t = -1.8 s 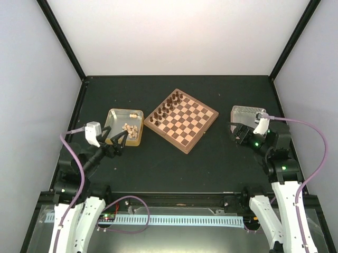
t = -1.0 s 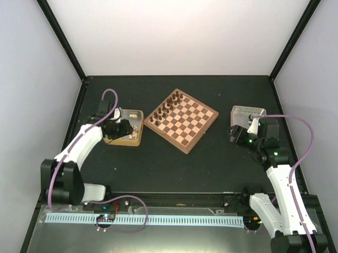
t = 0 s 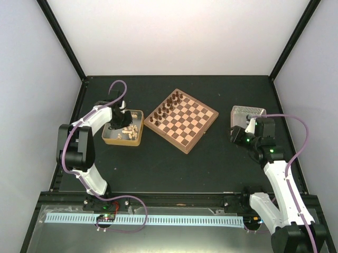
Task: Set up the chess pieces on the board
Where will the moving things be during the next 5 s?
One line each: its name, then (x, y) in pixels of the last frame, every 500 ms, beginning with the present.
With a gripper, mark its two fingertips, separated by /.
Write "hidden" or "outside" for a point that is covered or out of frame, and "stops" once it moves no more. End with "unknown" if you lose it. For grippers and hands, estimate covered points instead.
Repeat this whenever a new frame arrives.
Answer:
left gripper: (124, 125)/(128, 126) (131, 122)/(135, 123) (133, 121)/(137, 123) (127, 127)/(132, 127) (125, 128)/(129, 127) (140, 128)/(142, 130) (169, 135)/(168, 138) (183, 139)/(181, 142) stops
right gripper: (231, 129)/(231, 141) (230, 130)/(230, 142) (230, 130)/(230, 142) (230, 131)/(230, 142) (230, 131)/(231, 143) (230, 132)/(231, 144) (229, 135)/(230, 146) stops

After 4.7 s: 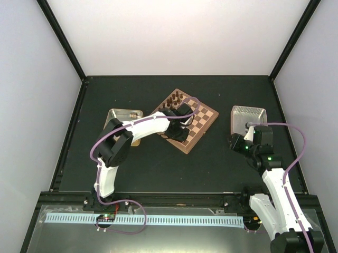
left gripper: (183, 138)/(180, 140) (184, 138)/(180, 141) (155, 126)/(153, 131) (130, 128)/(136, 129) (130, 129)/(134, 129) (130, 124)/(133, 125) (147, 123)/(148, 124) (180, 130)/(178, 132) (188, 132)/(185, 134) (189, 134)/(185, 136) (190, 135)/(187, 137)
right gripper: (229, 137)/(230, 147) (229, 137)/(230, 147) (227, 132)/(228, 142) (219, 124)/(220, 133) (214, 121)/(216, 128) (213, 116)/(217, 126) (214, 115)/(217, 125) (216, 124)/(216, 133) (215, 128)/(215, 136) stops

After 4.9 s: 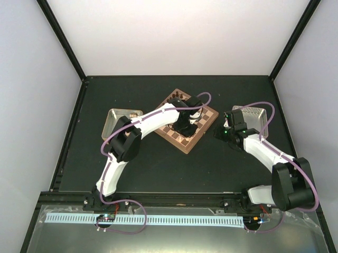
light wooden rook: hidden hidden hidden (124, 127) (124, 127) (124, 127) (143, 123) (170, 117) (180, 121) (180, 117) (180, 113)
left gripper: (190, 135)/(186, 137) (192, 134)/(187, 136) (190, 130)/(186, 132) (146, 123)/(149, 124) (125, 125)/(130, 125) (122, 126)/(126, 125) (141, 122)/(143, 123) (169, 116)/(169, 119) (179, 120)/(180, 124) (178, 116)/(182, 121) (177, 111)/(184, 119)
right gripper: (214, 130)/(214, 137) (214, 130)/(214, 137) (213, 129)/(213, 137) (208, 123)/(209, 130) (207, 122)/(208, 129) (207, 122)/(208, 130) (195, 119)/(197, 126) (177, 115)/(180, 120) (178, 110)/(180, 115) (179, 110)/(181, 114) (180, 109)/(182, 112)

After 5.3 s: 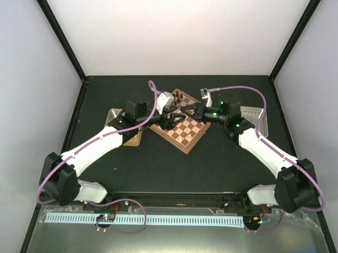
light wooden rook: (180, 111) (182, 104) (184, 100) hidden hidden hidden hidden hidden hidden hidden hidden
left gripper: (177, 108)/(185, 117) (180, 103)/(184, 108) (183, 100)/(184, 102) (184, 121)/(183, 124) (185, 145)/(182, 147) (188, 144)/(185, 147) (188, 144)/(184, 146) (187, 143)/(184, 145) (187, 143)/(184, 145) (188, 142)/(184, 145) (186, 139)/(182, 142)
right gripper: (180, 109)/(183, 112) (183, 102)/(184, 106) (185, 98)/(185, 102) (198, 104)/(197, 111) (212, 111)/(212, 120) (216, 115)/(216, 123) stops

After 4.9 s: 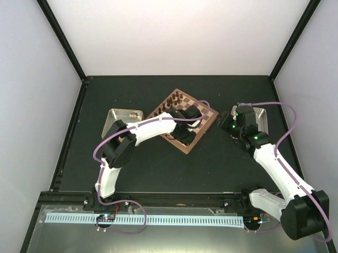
light wooden pawn: hidden hidden hidden (135, 128) hidden (134, 128) hidden hidden (184, 134) stops
left gripper: (190, 142)/(185, 144) (173, 127)/(170, 131) (138, 126)/(138, 128) (132, 126)/(137, 126) (132, 128)/(136, 128) (132, 127)/(135, 126) (156, 120)/(154, 122) (184, 130)/(181, 132) (186, 132)/(183, 134) (186, 132)/(182, 133) (174, 125)/(170, 127)
right gripper: (218, 116)/(218, 125) (212, 115)/(214, 124) (208, 115)/(211, 124) (213, 115)/(214, 122) (218, 116)/(218, 123) (219, 116)/(219, 123) (221, 115)/(220, 122) (221, 117)/(220, 124) (220, 119)/(219, 125) (219, 119)/(218, 126) (214, 113)/(213, 120)

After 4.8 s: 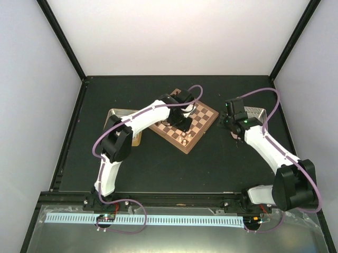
light wooden pawn: (180, 139) (180, 139) (180, 139) (174, 141) (169, 144) stops
light wooden knight: (189, 137) (189, 137) (189, 137) (184, 140) (178, 145) stops
light wooden rook: (184, 142) (184, 142) (184, 142) (178, 145) (171, 149) stops
light wooden pawn: (183, 133) (183, 133) (183, 133) (179, 137) (174, 140) stops
light wooden chess piece: hidden (126, 130) (126, 130) (125, 131) (125, 132) (125, 131) (125, 131) hidden hidden (159, 110) (166, 113)
left gripper: (188, 130)/(183, 131) (147, 116)/(143, 119) (127, 128)/(130, 127) (119, 133)/(125, 130) (119, 132)/(125, 130) (119, 131)/(124, 129) (120, 130)/(125, 128) (122, 130)/(126, 129) (126, 122)/(128, 121) (158, 111)/(158, 114) (164, 113)/(165, 116)
right gripper: (219, 119)/(218, 126) (205, 102)/(204, 109) (204, 101)/(202, 107) (206, 108)/(204, 114) (209, 113)/(207, 119) (210, 103)/(209, 109) (206, 102)/(204, 108) (201, 104)/(200, 110) (193, 101)/(194, 108) (169, 98)/(171, 104) (164, 107)/(168, 112)

